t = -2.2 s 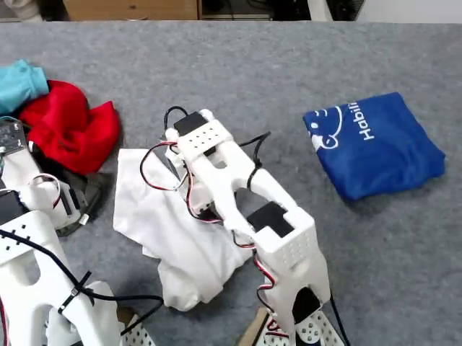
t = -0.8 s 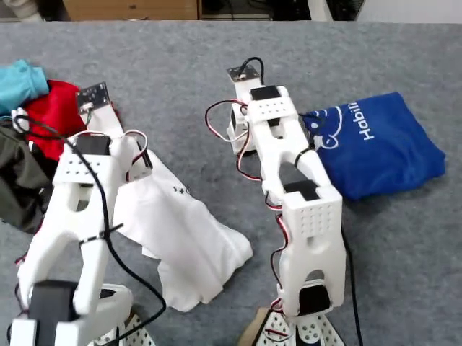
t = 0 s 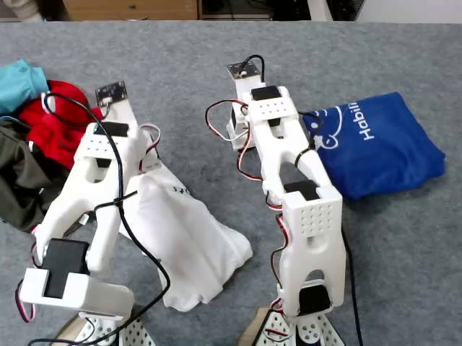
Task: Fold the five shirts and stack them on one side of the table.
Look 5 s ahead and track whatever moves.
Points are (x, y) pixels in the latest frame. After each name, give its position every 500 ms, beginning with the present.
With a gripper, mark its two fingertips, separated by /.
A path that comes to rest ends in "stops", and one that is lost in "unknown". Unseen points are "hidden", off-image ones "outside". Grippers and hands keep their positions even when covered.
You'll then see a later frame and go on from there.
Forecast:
white shirt: (178, 229) (178, 229) (178, 229) (177, 218) (171, 206) (155, 209) (162, 230) (170, 236) (170, 233) (165, 228) (163, 223)
left gripper: (157, 176)/(144, 180) (152, 165)/(132, 165) (158, 183)/(141, 185) (141, 139)/(133, 141) (128, 94)/(120, 95) (124, 102)/(115, 103) (170, 169)/(161, 167) (203, 202)/(196, 198) (198, 190)/(191, 186) (168, 167)/(150, 165) (136, 149)/(106, 152)
right gripper: (246, 154)/(257, 151) (246, 155)/(257, 151) (246, 155)/(257, 151) (246, 155)/(257, 151) (246, 155)/(257, 151) (257, 149)/(269, 145) (301, 125)/(320, 117) (323, 119)/(345, 112) (332, 123)/(353, 117) (317, 131)/(339, 124) (291, 140)/(313, 131)

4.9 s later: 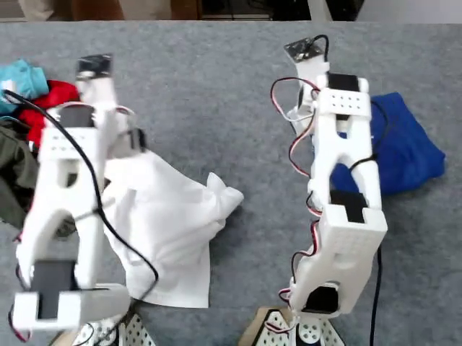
left gripper: (144, 152)/(114, 151) (116, 146)/(91, 155) (110, 151)/(92, 158) (112, 157)/(96, 161) (119, 161)/(103, 162) (113, 147)/(102, 152) (115, 145)/(100, 152) (116, 142)/(98, 152) (117, 142)/(98, 152) (116, 145)/(99, 153) (115, 147)/(100, 154)
right gripper: (300, 139)/(323, 130) (267, 143)/(289, 134) (259, 145)/(281, 136) stops

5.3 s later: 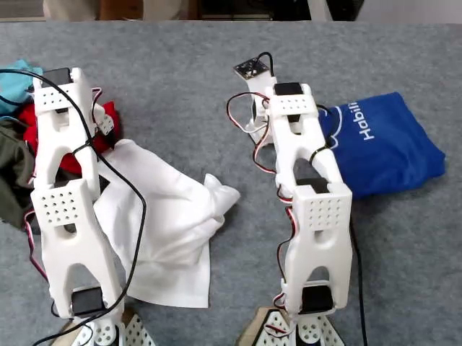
white shirt: (161, 221) (161, 222) (161, 223) (159, 223) (156, 222) (153, 221) (151, 220) (149, 220) (151, 217) (153, 213) (154, 210)
left gripper: (114, 149)/(100, 155) (114, 154)/(100, 159) (110, 159)/(101, 161) (105, 160)/(99, 161) (101, 159)/(95, 160) (98, 157)/(90, 159) (94, 157)/(86, 159) (90, 156)/(82, 159) (90, 154)/(82, 156) (90, 151)/(82, 154) (88, 144)/(81, 148)
right gripper: (260, 149)/(282, 140) (260, 149)/(282, 140) (260, 149)/(282, 140) (245, 154)/(266, 145) (221, 164)/(239, 153) (197, 174)/(213, 162) (193, 180)/(204, 170) (193, 185)/(200, 179) (207, 166)/(213, 160) (220, 147)/(226, 142) (240, 127)/(246, 123)

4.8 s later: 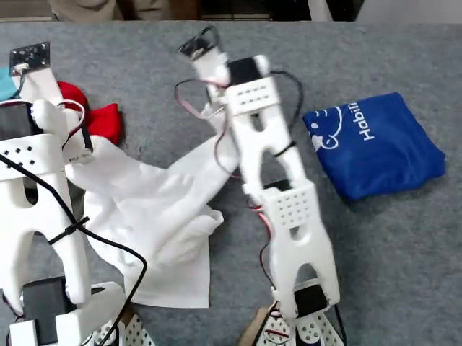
white shirt: (154, 211) (155, 212) (156, 216) (154, 216) (150, 215) (149, 216) (149, 216) (148, 216) (145, 216) stops
left gripper: (90, 150)/(82, 153) (90, 146)/(82, 150) (93, 154)/(86, 158) (82, 155)/(75, 159) (65, 158)/(58, 162) (65, 160)/(58, 163) (65, 160)/(58, 164) (59, 160)/(53, 163) (46, 159)/(40, 163) (37, 158)/(31, 162) (36, 157)/(31, 161)
right gripper: (227, 136)/(233, 131) (246, 131)/(254, 127) (254, 140)/(263, 131) (274, 132)/(282, 117) (289, 129)/(295, 111) (289, 131)/(295, 113) (286, 141)/(291, 123) (280, 147)/(285, 129) (272, 149)/(276, 130) (259, 150)/(263, 133) (240, 152)/(247, 139)

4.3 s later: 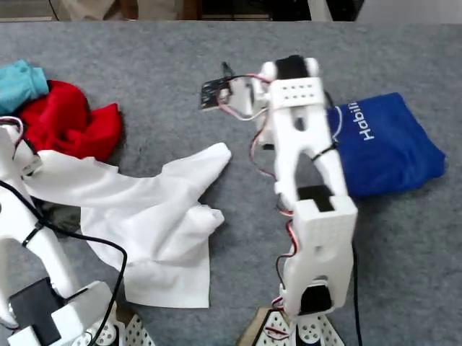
white shirt: (143, 216) (143, 216) (143, 216) (143, 216) (143, 216) (143, 213) (143, 200) (143, 177) (151, 200) (161, 234) (171, 268)
left gripper: (38, 159)/(32, 163) (37, 157)/(31, 162) (36, 156)/(30, 160) (35, 155)/(30, 159) (36, 155)/(30, 160) (35, 156)/(29, 160) (27, 150)/(21, 155) (14, 157)/(7, 162) (19, 179)/(12, 183) (28, 203)/(22, 207) (38, 228)/(31, 231)
right gripper: (267, 149)/(270, 130) (248, 151)/(254, 137) (229, 154)/(237, 143) (218, 155)/(226, 147) (219, 154)/(225, 149) (217, 144)/(223, 139) (204, 95)/(210, 91) (230, 46)/(237, 41) (258, 27)/(273, 22) (283, 15)/(307, 11) (309, 4)/(342, 0)

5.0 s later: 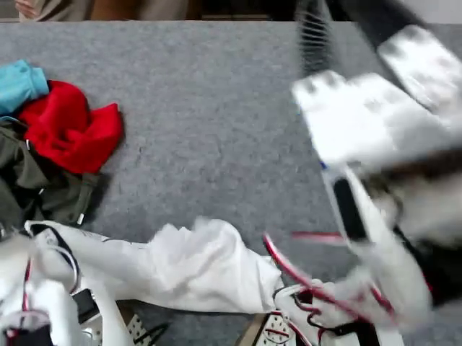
left gripper: (38, 228)/(31, 231) (51, 233)/(45, 237) (65, 239)/(58, 242) (77, 244)/(69, 247) (77, 244)/(69, 247) (77, 244)/(69, 247) (76, 244)/(69, 247) stops
right gripper: (309, 4)/(342, 0) (266, 79)/(290, 72) (223, 155)/(237, 145) (188, 216)/(195, 203) (187, 208)/(195, 195) (188, 193)/(199, 175) (190, 191)/(201, 173) (197, 196)/(206, 177) (203, 200)/(212, 181) (188, 236)/(192, 215) (192, 239)/(194, 220)

